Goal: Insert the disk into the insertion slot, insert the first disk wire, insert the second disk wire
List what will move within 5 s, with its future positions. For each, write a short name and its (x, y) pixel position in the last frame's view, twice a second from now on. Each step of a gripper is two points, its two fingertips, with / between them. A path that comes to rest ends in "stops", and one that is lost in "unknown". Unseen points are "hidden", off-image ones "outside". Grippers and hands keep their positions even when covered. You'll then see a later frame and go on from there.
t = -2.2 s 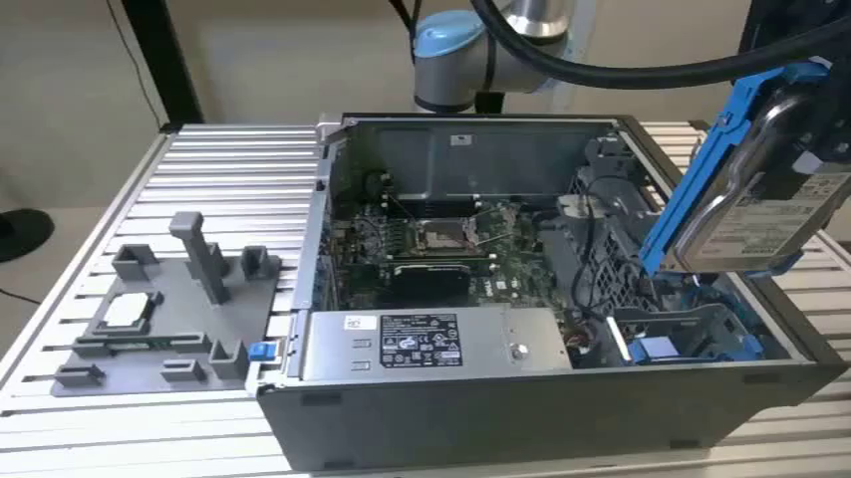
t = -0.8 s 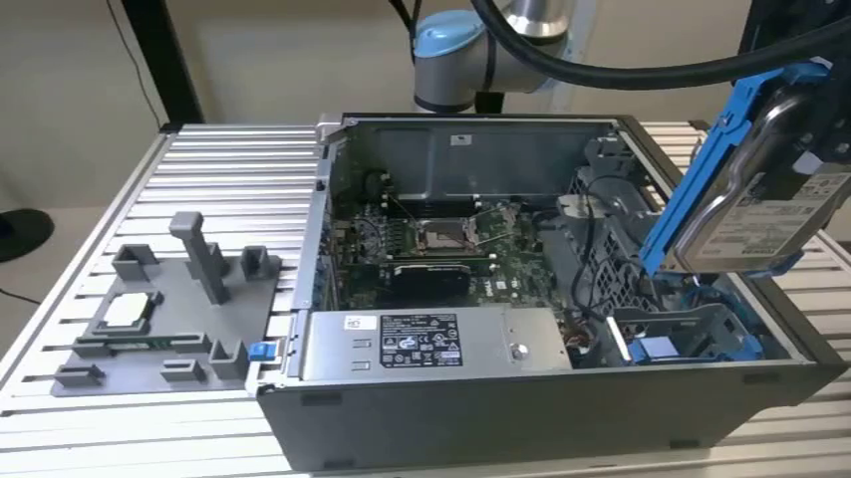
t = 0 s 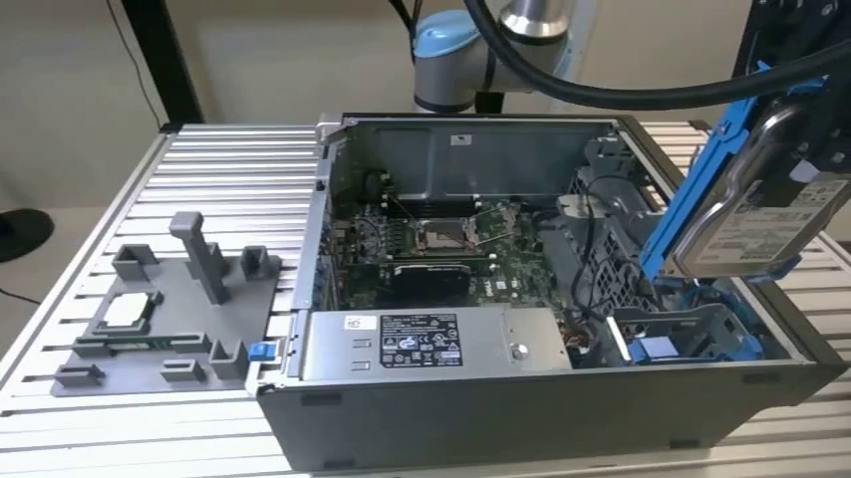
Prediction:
hard disk in blue caddy: (761, 186) (755, 194) (750, 202) (745, 210) (741, 217) (740, 221) (739, 225) (738, 228) (737, 231) (735, 234) (732, 238)
gripper: (751, 188)/(751, 188) (749, 195)/(749, 195) (743, 203)/(743, 203) (737, 212)/(737, 212) (732, 220)/(732, 220) (731, 226)/(731, 226) (730, 229)/(730, 229) (730, 230)/(730, 230) (729, 233)/(729, 233) (727, 237)/(727, 237) (727, 241)/(727, 241)

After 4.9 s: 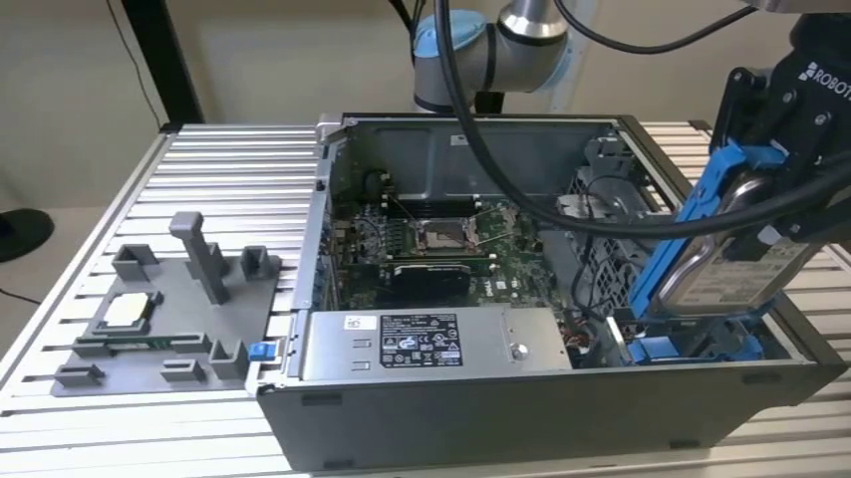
hard disk in blue caddy: (733, 238) (730, 242) (726, 248) (722, 254) (718, 260) (713, 266) (710, 270) (707, 275) (702, 280) (693, 296) (683, 313)
gripper: (727, 240)/(727, 240) (726, 244)/(726, 244) (723, 250)/(723, 250) (720, 255)/(720, 255) (715, 260)/(715, 260) (709, 265)/(709, 265) (704, 268)/(704, 268) (700, 272)/(700, 272) (695, 278)/(695, 278) stops

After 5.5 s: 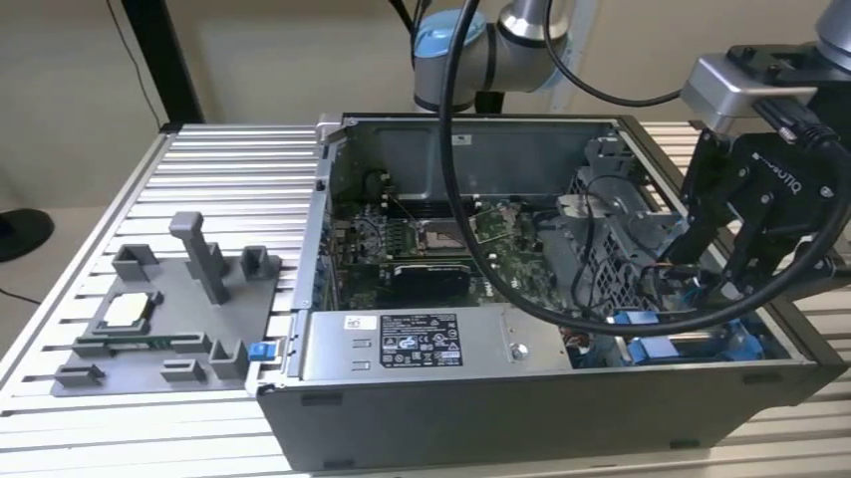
gripper: (677, 231)/(732, 317) (677, 231)/(732, 317) (677, 231)/(733, 317) (679, 231)/(734, 316) (679, 230)/(735, 315) (680, 230)/(735, 314) (680, 229)/(735, 312) (681, 227)/(736, 311) (684, 226)/(740, 309) (689, 224)/(744, 307) (692, 222)/(744, 305)

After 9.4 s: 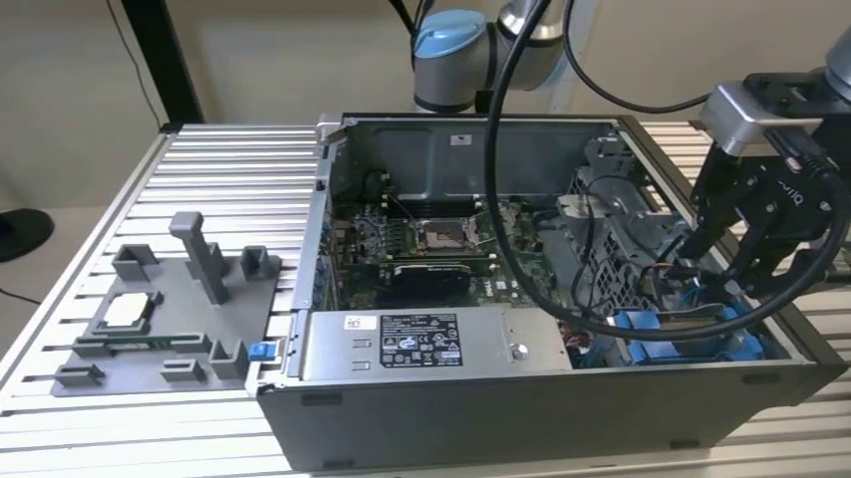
gripper: (685, 228)/(732, 309) (682, 225)/(728, 305) (679, 225)/(722, 304) (676, 226)/(718, 305) (672, 226)/(713, 304) (671, 226)/(711, 304) (670, 224)/(709, 301) stops

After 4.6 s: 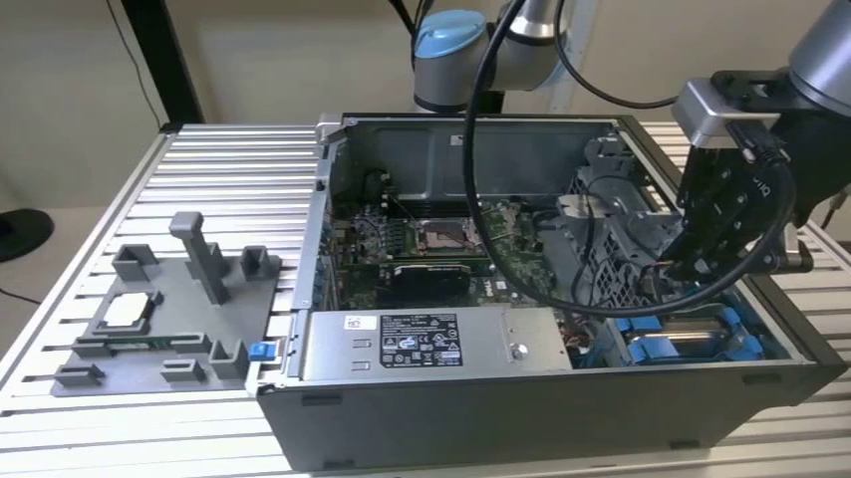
multicolored disk wire with black connector: (661, 274) (661, 274) (661, 274) (661, 274) (661, 274) (661, 274) (661, 274) (661, 274) (667, 281) (674, 289) (682, 296)
gripper: (669, 221)/(708, 297) (670, 220)/(709, 297) (671, 221)/(711, 299) (673, 223)/(713, 301) (677, 239)/(702, 289) (683, 268)/(683, 268) (684, 269)/(684, 269) (684, 269)/(684, 269) (692, 282)/(692, 282) (704, 296)/(704, 296) (719, 309)/(719, 309)

